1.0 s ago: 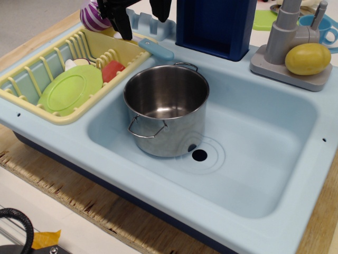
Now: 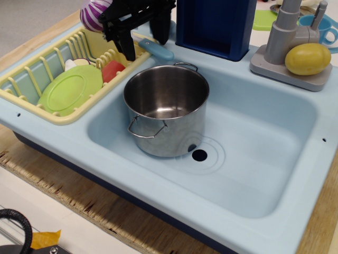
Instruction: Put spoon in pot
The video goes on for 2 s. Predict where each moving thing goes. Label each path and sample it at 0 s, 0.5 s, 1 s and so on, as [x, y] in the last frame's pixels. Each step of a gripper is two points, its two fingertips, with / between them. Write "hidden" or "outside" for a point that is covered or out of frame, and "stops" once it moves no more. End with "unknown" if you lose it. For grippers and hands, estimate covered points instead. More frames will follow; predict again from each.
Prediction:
white spoon with blue handle: [145, 45] [141, 45] [143, 39] [144, 32] [160, 69]
black gripper: [131, 60]/[163, 44] [134, 54]/[150, 45] [136, 46]/[151, 38] [133, 35]/[149, 25] [141, 57]/[159, 46]

